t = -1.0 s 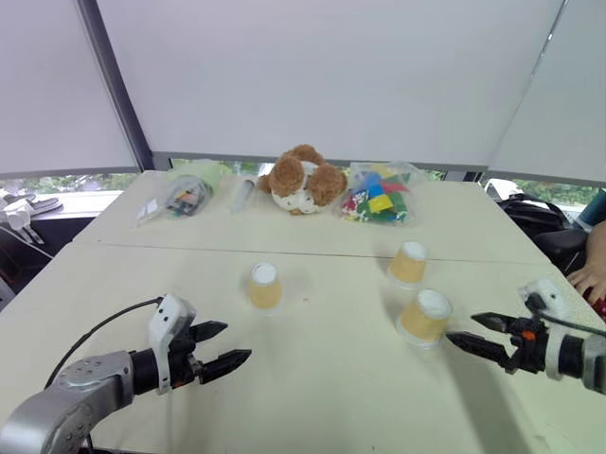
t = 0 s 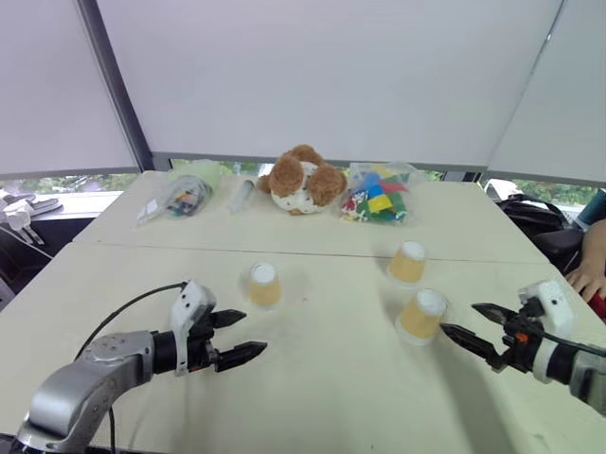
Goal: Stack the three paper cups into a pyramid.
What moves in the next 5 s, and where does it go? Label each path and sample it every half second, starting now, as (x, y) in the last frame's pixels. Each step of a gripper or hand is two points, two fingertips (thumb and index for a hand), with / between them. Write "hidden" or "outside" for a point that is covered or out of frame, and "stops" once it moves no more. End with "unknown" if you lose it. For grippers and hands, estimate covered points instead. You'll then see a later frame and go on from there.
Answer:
tan paper cup: (424, 318) (424, 318) (416, 312) (330, 320) (325, 318) stops
tan paper cup: (405, 264) (405, 264) (405, 264) (405, 264) (405, 264) (405, 264) (403, 263) (401, 261) (382, 274) (370, 305) (363, 316)
left gripper: (247, 314)/(268, 344) (258, 307)/(278, 341) (254, 316)/(274, 351) (244, 320)/(265, 356) (247, 319)/(269, 355) (256, 290)/(276, 324) (255, 297)/(276, 331) (251, 301)/(273, 334) (250, 303)/(271, 337) (249, 303)/(270, 338) (244, 302)/(265, 336)
right gripper: (471, 305)/(439, 324) (448, 297)/(418, 313) (436, 289)/(405, 303) (339, 289)/(320, 316) (332, 288)/(320, 321) (405, 217)/(377, 228) (407, 229)/(383, 239) (409, 235)/(390, 242) (380, 243)/(368, 262) (360, 274)/(355, 297) (351, 285)/(348, 310)
human hand: (602, 296)/(583, 302) (603, 296)/(585, 302) (601, 295)/(581, 299) (597, 291)/(578, 297) (597, 290)/(577, 296) (594, 289)/(574, 294) (594, 289)/(574, 294) (595, 289)/(575, 294) (596, 282)/(577, 287) (602, 266)/(590, 268) outside

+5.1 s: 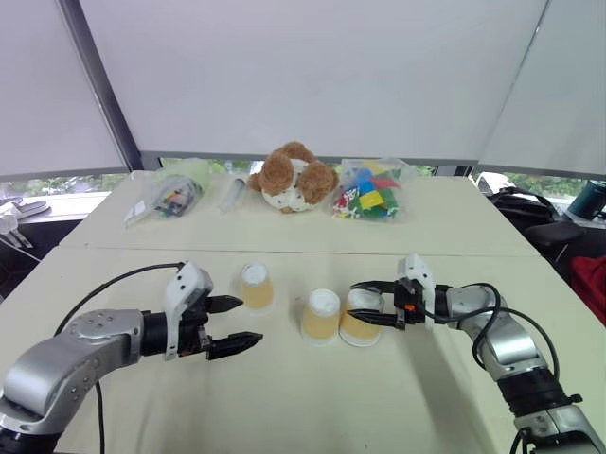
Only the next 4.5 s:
tan paper cup: (260, 288) (260, 288) (260, 288) (261, 288) (264, 288) (258, 249) (357, 255) (362, 279) (359, 284) (358, 285)
left gripper: (243, 302)/(263, 336) (240, 298)/(260, 331) (230, 277)/(252, 304) (238, 265)/(261, 291) (257, 263)/(277, 284) (254, 219)/(274, 242) (359, 219)/(374, 250) (370, 244)/(381, 276) (372, 250)/(381, 287) (303, 211)/(315, 245)
right gripper: (350, 287)/(347, 311) (353, 280)/(346, 321) (363, 265)/(355, 302) (381, 265)/(372, 301) (385, 273)/(373, 308) (407, 278)/(393, 310) (440, 297)/(419, 325) (446, 305)/(420, 332) (447, 303)/(420, 328) (441, 299)/(416, 323)

